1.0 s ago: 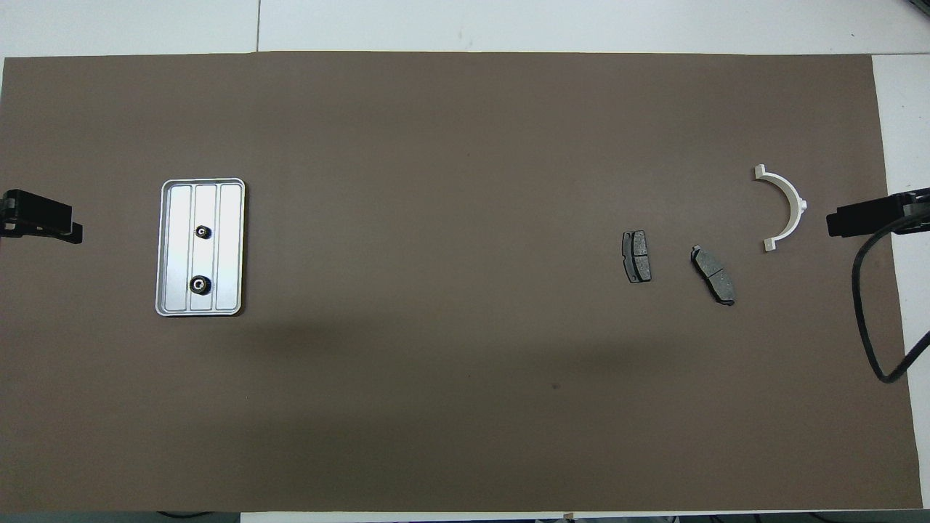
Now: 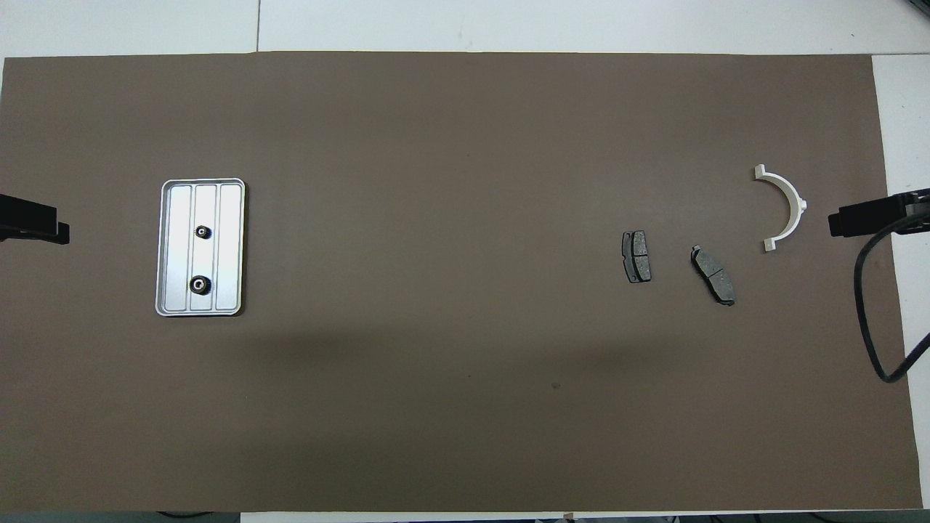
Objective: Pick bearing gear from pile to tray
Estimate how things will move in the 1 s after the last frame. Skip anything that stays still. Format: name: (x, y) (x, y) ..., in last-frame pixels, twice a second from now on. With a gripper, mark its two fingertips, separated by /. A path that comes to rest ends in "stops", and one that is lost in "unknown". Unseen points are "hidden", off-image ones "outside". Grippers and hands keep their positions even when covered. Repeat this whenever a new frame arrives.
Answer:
robot's left gripper: (57, 233)/outside (71, 227)/outside (79, 231)/outside

